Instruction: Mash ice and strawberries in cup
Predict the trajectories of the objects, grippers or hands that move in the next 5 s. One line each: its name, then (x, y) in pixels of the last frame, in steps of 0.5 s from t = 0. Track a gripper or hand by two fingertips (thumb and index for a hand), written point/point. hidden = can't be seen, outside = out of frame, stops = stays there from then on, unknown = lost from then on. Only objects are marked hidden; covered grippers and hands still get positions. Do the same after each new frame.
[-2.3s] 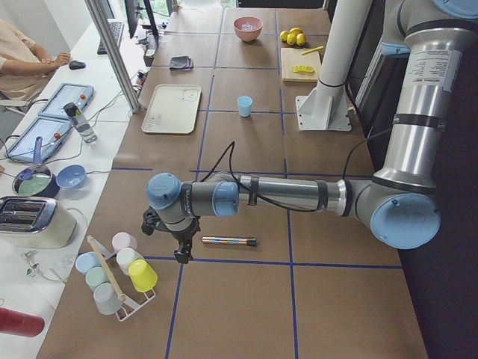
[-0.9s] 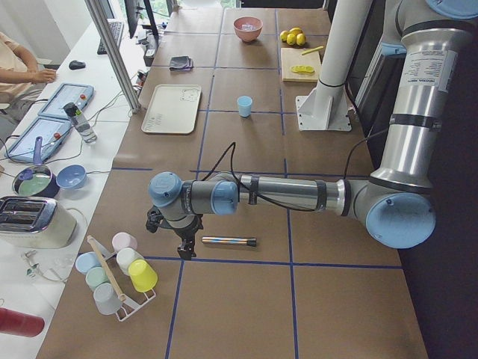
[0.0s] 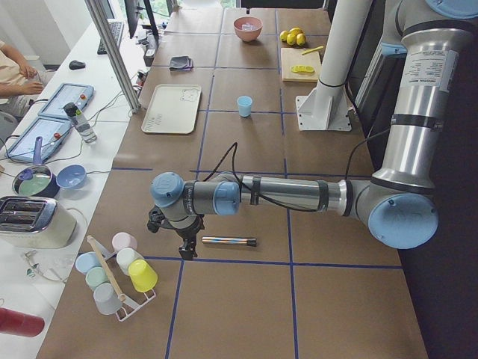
hand on the right: (26, 76)/(34, 76) (22, 73)/(30, 74) (20, 71)/(28, 71) (23, 68)/(31, 69) (27, 65)/(34, 66) stops
robot's right gripper: (247, 14)/(249, 9) (248, 21)/(251, 15) (249, 25)/(253, 20) (250, 28)/(254, 22) (250, 29)/(253, 23) (249, 29)/(252, 24) (249, 29)/(252, 24) (249, 29)/(251, 25) (249, 29)/(250, 27) (248, 27)/(249, 25) (242, 27)/(243, 25)

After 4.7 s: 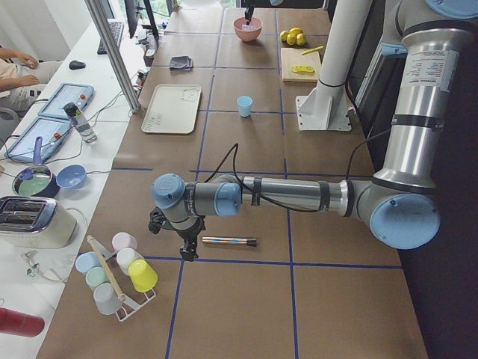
clear ice cube: (247, 24) (244, 43) (241, 62) hidden hidden hidden hidden hidden hidden hidden hidden
robot's right gripper: (247, 25)/(248, 24) (238, 32)/(240, 31) (238, 61)/(240, 61) (239, 89)/(241, 88) (241, 97)/(244, 96) (240, 98)/(245, 97) (236, 94)/(243, 92) (229, 65)/(238, 63) (236, 41)/(240, 36) (242, 28)/(240, 21) (245, 23)/(242, 17)

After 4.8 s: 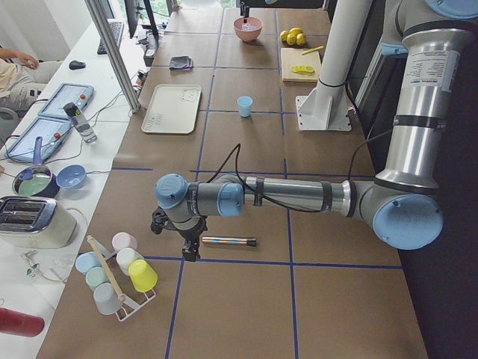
clear ice cube: (245, 27) (245, 27) (245, 27) (245, 27) (245, 27) (244, 26) (242, 25) (235, 30) (232, 40) (236, 60) (241, 81)
hand on the left: outside outside outside outside outside outside outside outside (17, 25)/(20, 21) (31, 26)/(34, 25) (44, 27)/(49, 29)
hand on the right: (29, 64)/(37, 67) (29, 64)/(37, 67) (29, 63)/(36, 66) (28, 62)/(35, 64) (28, 60)/(35, 63) (27, 58)/(34, 61) (26, 55)/(32, 58) (32, 58)/(39, 59) (40, 56)/(47, 58) (51, 47)/(57, 49) (61, 38)/(67, 41)
robot's right gripper: (244, 23)/(241, 17) (245, 24)/(242, 18) (244, 27)/(242, 20) (244, 28)/(242, 23) (244, 29)/(242, 25) (244, 29)/(243, 27) (242, 26)/(241, 25) (235, 25)/(235, 24) (229, 42)/(230, 42) (237, 74)/(239, 74) (244, 96)/(246, 96)

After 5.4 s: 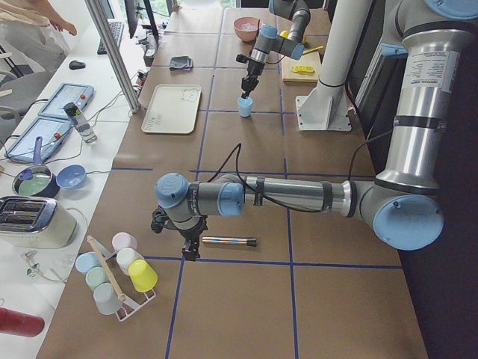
robot's right gripper: (243, 99)/(245, 99) (241, 99)/(246, 98) (239, 82)/(245, 82) (241, 55)/(246, 52) (244, 31)/(246, 26) (249, 23)/(251, 17) (248, 23)/(250, 16) (245, 25)/(248, 18) (246, 26)/(249, 20) (246, 27)/(249, 22) (247, 27)/(249, 25)

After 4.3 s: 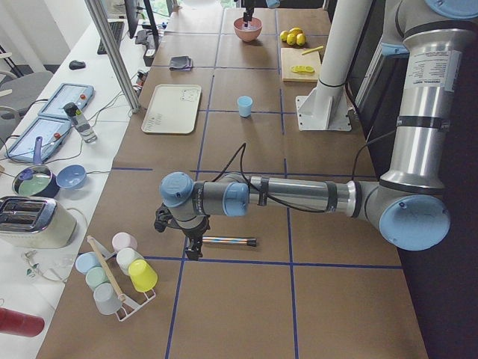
clear ice cube: (246, 26) (247, 25) (248, 25) (247, 24) (241, 28) (238, 40) (240, 62) (242, 84) (244, 94) (245, 97) hidden
robot's right gripper: (245, 27)/(249, 21) (246, 28)/(249, 23) (247, 27)/(248, 25) (248, 24)/(249, 22) (242, 23)/(243, 22) (234, 41)/(236, 40) (236, 70)/(239, 69) (239, 91)/(242, 90) (245, 98)/(248, 96) (245, 99)/(248, 97) (241, 95)/(248, 93)

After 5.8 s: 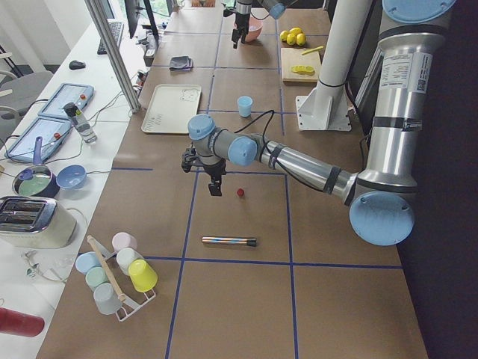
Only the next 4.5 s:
red strawberry: (240, 192) hidden hidden hidden hidden hidden hidden (241, 167) hidden hidden
robot's left gripper: (220, 195)/(224, 175) (233, 196)/(235, 179) (239, 202)/(241, 186) (240, 200)/(242, 184) (239, 201)/(241, 185) (239, 199)/(240, 187) (239, 188)/(239, 182) (239, 146)/(239, 141) (250, 105)/(250, 99) (250, 99)/(249, 93)
robot's right gripper: (235, 48)/(242, 43) (234, 34)/(239, 28) stops

